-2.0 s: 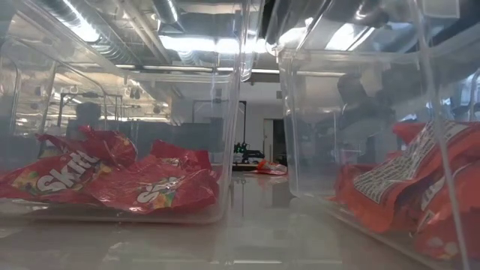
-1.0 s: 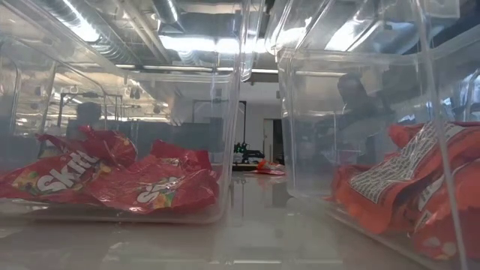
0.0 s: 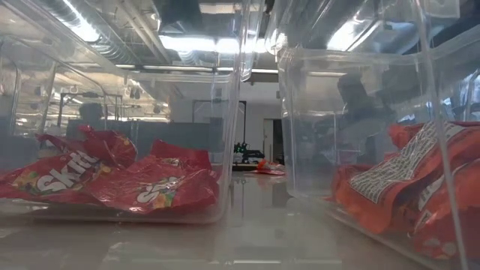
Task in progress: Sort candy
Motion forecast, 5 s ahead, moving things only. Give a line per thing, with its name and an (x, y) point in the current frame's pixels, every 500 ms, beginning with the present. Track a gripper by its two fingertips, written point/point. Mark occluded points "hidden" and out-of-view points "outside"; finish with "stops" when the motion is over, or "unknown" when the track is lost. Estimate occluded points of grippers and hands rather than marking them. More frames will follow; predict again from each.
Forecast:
clear plastic bin of Reese's: (383, 121) (383, 121) (383, 121) (383, 121) (379, 119) (376, 116) stops
orange Reese's packet: (271, 167) (271, 167) (271, 167) (271, 167) (271, 167) (271, 167) (271, 167) hidden hidden (370, 51) (425, 115)
robot's left gripper: (205, 30)/(205, 30) (184, 59)/(184, 58) (181, 79)/(181, 79) (187, 79)/(187, 79) (186, 81)/(186, 81) (186, 81)/(186, 81) (184, 82)/(184, 82) (180, 84)/(180, 84) (181, 84)/(181, 84) (189, 79)/(189, 79) (190, 75)/(190, 75)
robot's right gripper: (284, 70)/(290, 74) (291, 93)/(304, 99) (291, 117)/(308, 122) (280, 140)/(281, 141) (280, 148)/(280, 149) (279, 153)/(287, 155) (267, 164)/(282, 167) (278, 157)/(279, 158) (291, 80)/(291, 80) (362, 16)/(362, 16) (404, 100)/(390, 108)

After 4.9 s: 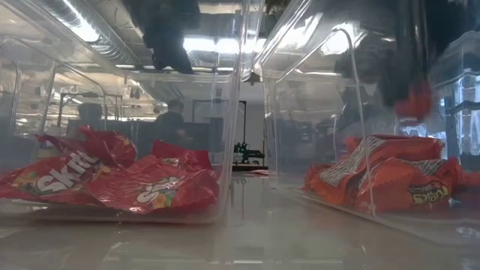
orange Reese's packet: (414, 103) (469, 161) stops
red Skittles packet: (261, 173) (261, 173) (261, 173) (261, 173) (257, 163) (250, 147) (244, 131) hidden hidden hidden hidden
robot's left gripper: (192, 74)/(192, 74) (179, 81)/(179, 81) (176, 82)/(176, 82) (168, 82)/(168, 81) (170, 81)/(170, 81) (166, 77)/(166, 77) (167, 79)/(167, 79) (154, 72)/(154, 72) (113, 45)/(113, 45) (81, 34)/(81, 34) (72, 25)/(72, 25)
robot's right gripper: (397, 83)/(392, 86) (384, 55)/(357, 83) (290, 57)/(293, 70) (261, 95)/(281, 101) (261, 160)/(282, 160) (264, 172)/(277, 171) (261, 138)/(262, 138) (268, 81)/(268, 81) outside outside outside

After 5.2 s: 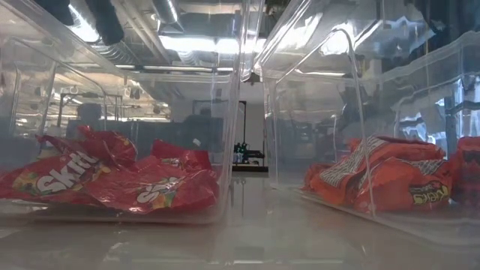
clear plastic bin of Skittles: (121, 113) (121, 113) (121, 113) (121, 113) (121, 113) (122, 113) (126, 115) (130, 117) (116, 123) (109, 129) (109, 130)
robot's left gripper: (71, 24)/(71, 24) (71, 24)/(71, 24) (80, 22)/(80, 22) (112, 21)/(112, 21) (160, 60)/(159, 59) (188, 79)/(180, 66) (179, 125)/(172, 122) (170, 114)/(169, 114) (146, 91)/(146, 91) (151, 92)/(146, 88) (175, 48)/(162, 23)

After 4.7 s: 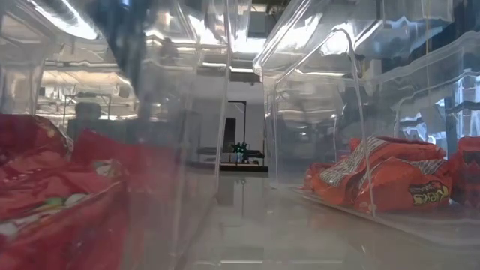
clear plastic bin of Reese's: (375, 114) (375, 114) (375, 114) (375, 114) (375, 114) (375, 108) (372, 91) (367, 121) (367, 123) (373, 112) (372, 119)
orange Reese's packet: (469, 161) (469, 161) (469, 161) (469, 161) (469, 161) (468, 151) (465, 109) hidden hidden hidden hidden
robot's left gripper: (157, 95)/(147, 85) (173, 1)/outside outside outside outside outside outside stops
robot's right gripper: outside outside outside (453, 3)/outside (422, 45)/(463, 58) (449, 100)/(456, 102) outside outside outside outside outside

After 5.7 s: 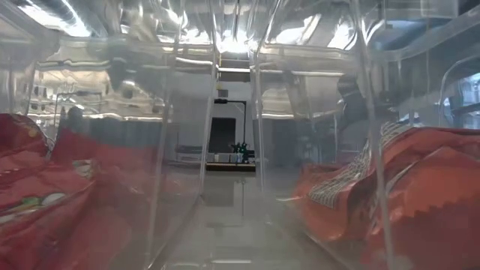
robot's left gripper: outside outside outside outside outside outside (164, 12)/outside (147, 72)/(140, 53) (134, 85)/(124, 68) (128, 79)/(115, 63) (128, 80)/(116, 63)
robot's right gripper: outside outside outside outside outside (337, 10)/(337, 11) (361, 38)/(361, 38) (375, 68)/(375, 68) (374, 79)/(374, 79) stops

